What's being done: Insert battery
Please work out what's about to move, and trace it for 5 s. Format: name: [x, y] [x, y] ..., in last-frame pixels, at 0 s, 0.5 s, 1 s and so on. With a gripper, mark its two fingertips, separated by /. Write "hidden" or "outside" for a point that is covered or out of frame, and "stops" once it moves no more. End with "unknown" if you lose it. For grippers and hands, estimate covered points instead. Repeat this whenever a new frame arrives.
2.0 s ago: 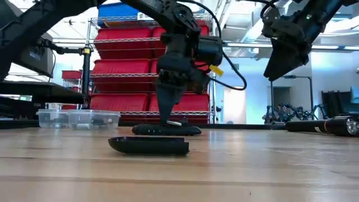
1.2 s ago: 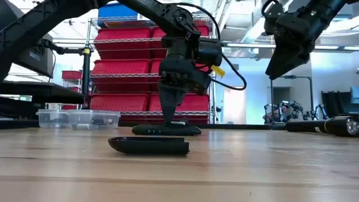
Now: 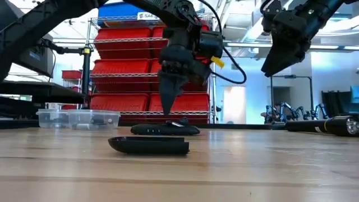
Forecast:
black remote control: [165, 130] [165, 130] [165, 130] [165, 130] [166, 130] [166, 130] [159, 130] [148, 129] stops
left gripper: [166, 115]/[168, 114] [160, 116]/[162, 115] [160, 120]/[161, 119] [162, 123]/[164, 122] [165, 124]/[167, 123] [168, 126]/[171, 125] [167, 112]/[169, 111] [141, 92]/[145, 91] [95, 96]/[101, 95] [76, 111]/[83, 111] [74, 122]/[84, 122]
right gripper: [267, 77]/[262, 71] [235, 93]/[231, 89] [212, 120]/[210, 117] [204, 135]/[202, 132] [203, 136]/[201, 133] [203, 136]/[201, 133] [202, 132]/[200, 129] [202, 116]/[201, 113] [208, 92]/[206, 89] [211, 90]/[209, 87] [211, 91]/[209, 88]

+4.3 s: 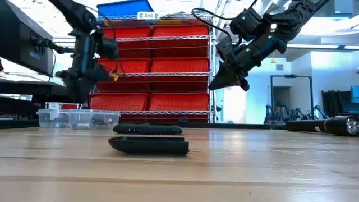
silver battery: [83, 126] [83, 126] [83, 126] [83, 126] [83, 124] [83, 120] [97, 95] [134, 62] [168, 31] [181, 16] [184, 15]
left gripper: [76, 107]/[83, 106] [75, 118]/[83, 117] [74, 124]/[83, 124] [76, 126]/[82, 125] [78, 124]/[83, 124] [81, 121]/[85, 120] [96, 95]/[99, 94] [132, 62]/[136, 60] [167, 32]/[169, 29] [179, 17]/[181, 14] [181, 16]/[182, 12]
right gripper: [210, 90]/[209, 87] [211, 91]/[209, 88] [213, 93]/[211, 90] [214, 94]/[212, 91] [214, 94]/[212, 92] [214, 95]/[212, 92] [212, 92]/[210, 89] [198, 65]/[197, 61] [187, 41]/[185, 31] [183, 30]/[182, 17] [182, 24]/[182, 13]

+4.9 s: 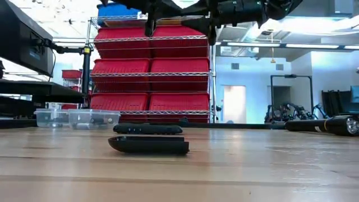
silver battery: [183, 14] [187, 21] [189, 32] [186, 42] stops
left gripper: [181, 15]/[183, 11] [179, 20]/[181, 15] [178, 29]/[180, 22] [183, 40]/[186, 30] [186, 43]/[190, 35] [186, 42]/[190, 37] [186, 43]/[189, 39] [186, 44]/[188, 40] [188, 42]/[190, 37] stops
right gripper: [181, 22]/[181, 11] [185, 28]/[185, 21] [187, 38]/[187, 34] [185, 50]/[184, 47] stops

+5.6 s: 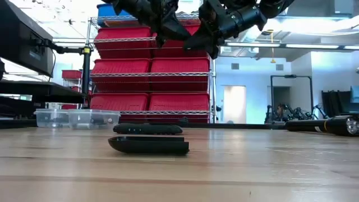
silver battery: [188, 40] [172, 43] [163, 80] [163, 109] [164, 120] [166, 121] [165, 124] [162, 125] [158, 125] [155, 124] [153, 124]
left gripper: [188, 40]/[191, 36] [171, 41]/[174, 38] [162, 77]/[166, 74] [163, 105]/[167, 102] [164, 116]/[169, 114] [167, 119]/[171, 116] [164, 125]/[168, 122] [160, 128]/[164, 125] [156, 127]/[159, 125] [150, 126]/[153, 124] [152, 118]/[156, 116]
right gripper: [185, 49]/[183, 45] [200, 58]/[199, 53] [205, 76]/[203, 67] [207, 82]/[205, 72] stops

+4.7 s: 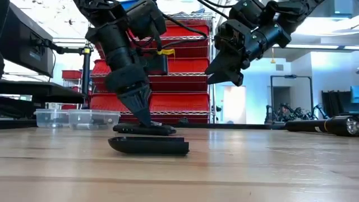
left gripper: [148, 126]/[150, 124] [154, 113]/[159, 111] [139, 113]/[142, 112] [142, 113]/[145, 111] [143, 118]/[146, 116] [143, 124]/[146, 123] [143, 126]/[146, 124] [145, 127]/[148, 125] [152, 122]/[155, 121] [138, 96]/[140, 95] [120, 73]/[123, 71]
right gripper: [207, 83]/[205, 72] [207, 83]/[205, 72] [203, 95]/[200, 86] [180, 121]/[178, 115] [171, 126]/[169, 122] [171, 127]/[169, 122] [171, 127]/[169, 122] [171, 127]/[169, 122] [173, 122]/[171, 118] [186, 98]/[184, 94] [196, 79]/[194, 75]

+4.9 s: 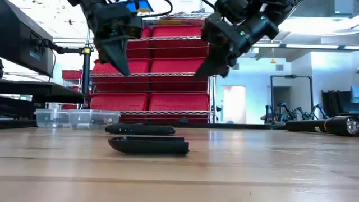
black battery cover: [149, 146] [149, 146] [149, 145] [148, 136] [142, 24] hidden hidden hidden hidden hidden hidden
left gripper: [126, 76]/[128, 74] [98, 62]/[102, 60] [45, 46]/[50, 45] [44, 46]/[49, 45] [63, 31]/[67, 29] outside outside outside outside outside outside
right gripper: [196, 79]/[194, 76] [199, 78]/[196, 74] [148, 148]/[151, 141] [145, 144]/[148, 136] [141, 21]/[142, 13] outside outside outside outside outside outside

